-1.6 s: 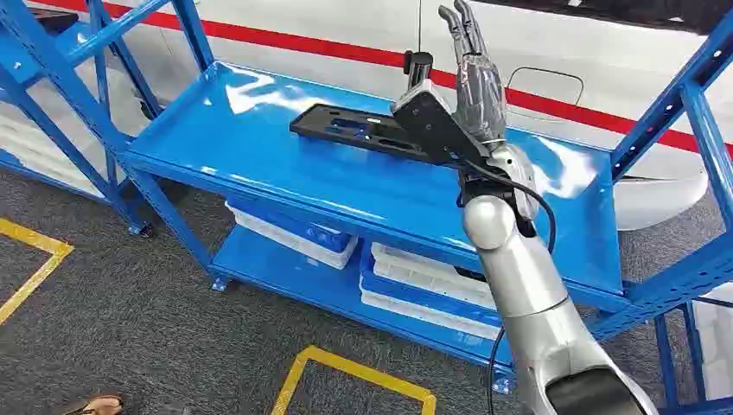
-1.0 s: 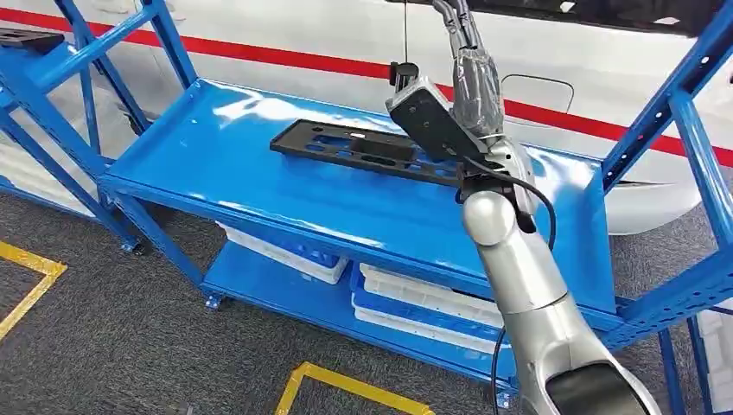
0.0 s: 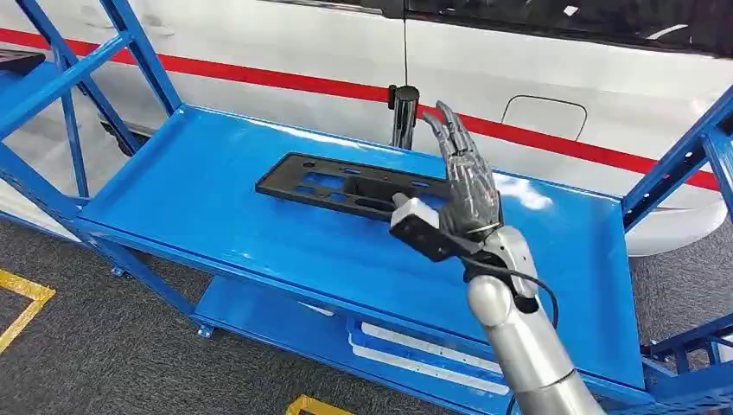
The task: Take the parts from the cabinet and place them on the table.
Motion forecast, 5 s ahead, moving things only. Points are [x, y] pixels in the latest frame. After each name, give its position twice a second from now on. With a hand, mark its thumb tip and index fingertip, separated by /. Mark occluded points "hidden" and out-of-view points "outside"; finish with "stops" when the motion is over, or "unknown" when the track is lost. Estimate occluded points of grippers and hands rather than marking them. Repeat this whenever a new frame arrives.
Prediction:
black plastic license plate bracket: [378, 191] [388, 197] [399, 202] [402, 202] [407, 201] [408, 201] [408, 201] [408, 201] [408, 201] [418, 193] [418, 193]
five-fingered robot hand: [397, 197]/[425, 116] [376, 251]/[380, 178] [355, 306]/[335, 241] [354, 299]/[334, 235] [381, 236]/[384, 161] [374, 216]/[379, 137] [358, 208]/[360, 125] [346, 211]/[344, 132] [336, 221]/[329, 152] [373, 213]/[387, 148] [401, 206]/[417, 175]

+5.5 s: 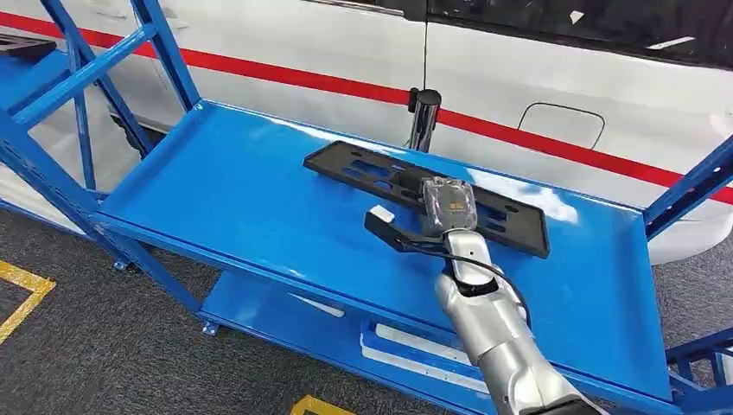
black plastic license plate bracket: [426, 196] [418, 103] [449, 97] [432, 107] [416, 115] [405, 120] [402, 112] [421, 102] [440, 87] [409, 73] [378, 61]
five-fingered robot hand: [410, 210]/[421, 186] [444, 163]/[448, 136] [482, 170]/[496, 138] [465, 174]/[477, 143] [449, 178]/[460, 149] [440, 181]/[450, 157] [435, 174]/[446, 153] [447, 166]/[461, 149] [460, 153]/[476, 138] [432, 137]/[449, 119] [401, 122]/[419, 103]

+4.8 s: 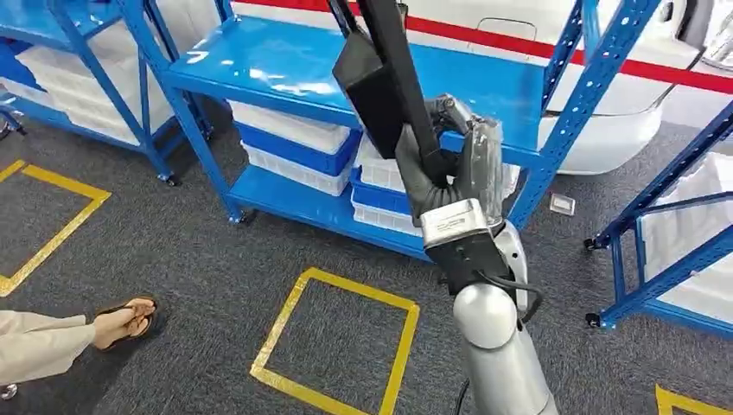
black plastic license plate bracket: [384, 63] [369, 57] [366, 89] [377, 81] [378, 80] [372, 84] [376, 89] [399, 118] [415, 128] [423, 109] [415, 101]
five-fingered robot hand: [407, 127]/[426, 108] [393, 114]/[408, 96] [391, 143]/[402, 125] [401, 138]/[415, 119] [402, 139]/[418, 121] [397, 146]/[413, 127] [401, 154]/[413, 133] [423, 181]/[435, 160] [439, 192]/[451, 169] [447, 178]/[459, 154] [441, 172]/[452, 142]
human hand on the right: outside outside outside outside outside outside [92, 126]/[108, 126] [157, 114]/[172, 116] [216, 103]/[229, 106] [262, 92]/[275, 97] [309, 80]/[321, 87]

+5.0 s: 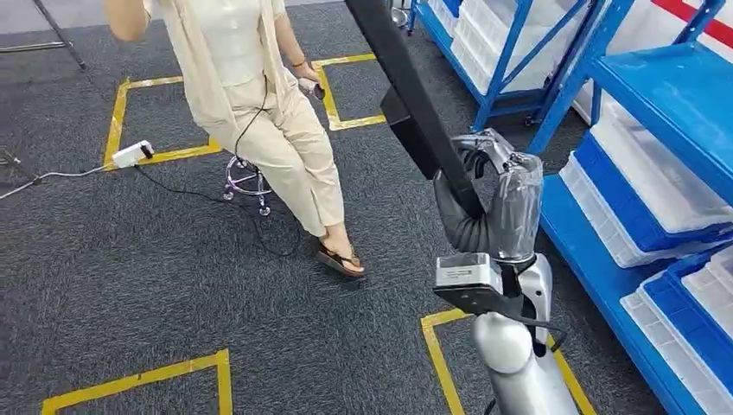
black plastic license plate bracket: [415, 101] [409, 93] [404, 90] [400, 91] [396, 89] [392, 86] [380, 85] [369, 84] [357, 83] [353, 84] [350, 86]
five-fingered robot hand: [441, 172]/[452, 142] [431, 161]/[444, 133] [426, 157]/[439, 130] [425, 158]/[437, 129] [422, 150]/[433, 123] [420, 142]/[429, 116] [409, 140]/[417, 114] [397, 138]/[405, 113] [386, 136]/[393, 111] [382, 136]/[388, 110] [378, 136]/[385, 109]
human hand on the right: [309, 80]/[321, 87] [353, 79]/[362, 86] [407, 85]/[416, 94] [465, 96]/[475, 108] [513, 108]/[522, 120] [561, 119]/[569, 133] [588, 135]/[599, 150] [615, 151]/[628, 167] [643, 167]/[657, 185] [641, 169]/[655, 188] [638, 171]/[651, 192]

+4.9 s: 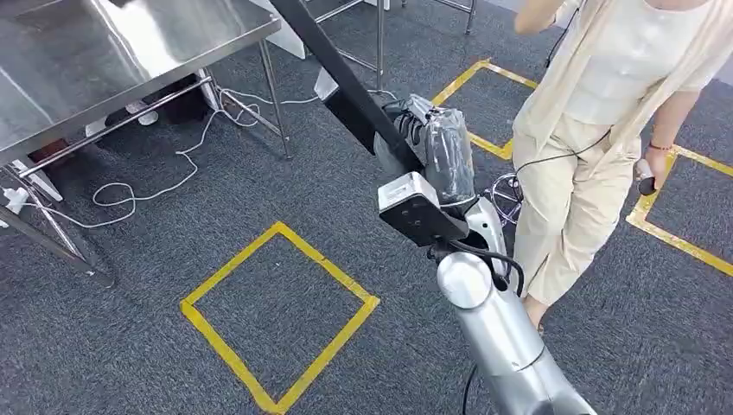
black plastic license plate bracket: [349, 86] [353, 84] [354, 85] [353, 85] [352, 80] [354, 80] [356, 80] [359, 81] [362, 82] stops
five-fingered robot hand: [378, 136]/[385, 109] [380, 135]/[386, 109] [380, 135]/[387, 108] [379, 135]/[386, 108] [378, 132]/[385, 107] [381, 132]/[387, 107] [383, 132]/[390, 107] [385, 132]/[393, 107] [388, 133]/[396, 107] stops
human hand on the right: [639, 171]/[653, 191] [631, 174]/[643, 195] [640, 188]/[651, 210] [658, 209]/[669, 232] [664, 220]/[676, 243] [679, 238]/[693, 261] [695, 256]/[711, 279] outside outside outside outside

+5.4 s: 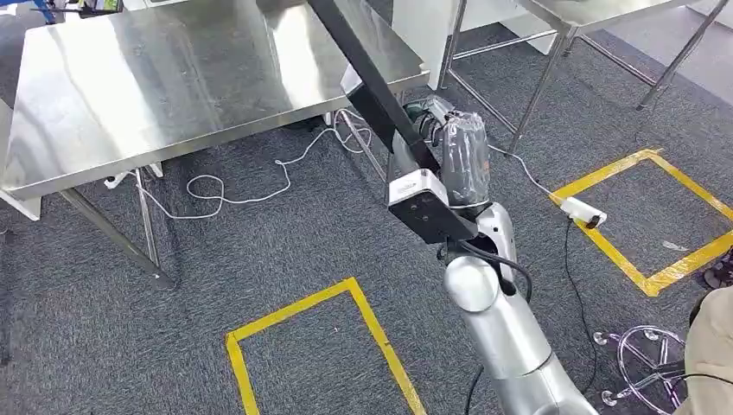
black plastic license plate bracket: [371, 83] [372, 78] [370, 76] [370, 75] [378, 75] [393, 73] [402, 86] [411, 99] [421, 110] [430, 117] [432, 117]
five-fingered robot hand: [396, 133]/[404, 108] [396, 128]/[405, 105] [395, 128]/[404, 106] [393, 126]/[404, 106] [400, 125]/[413, 108] [414, 125]/[428, 108] [420, 138]/[433, 118] [428, 149]/[440, 130] [438, 160]/[449, 142] [445, 167]/[457, 149] [447, 167]/[458, 150]

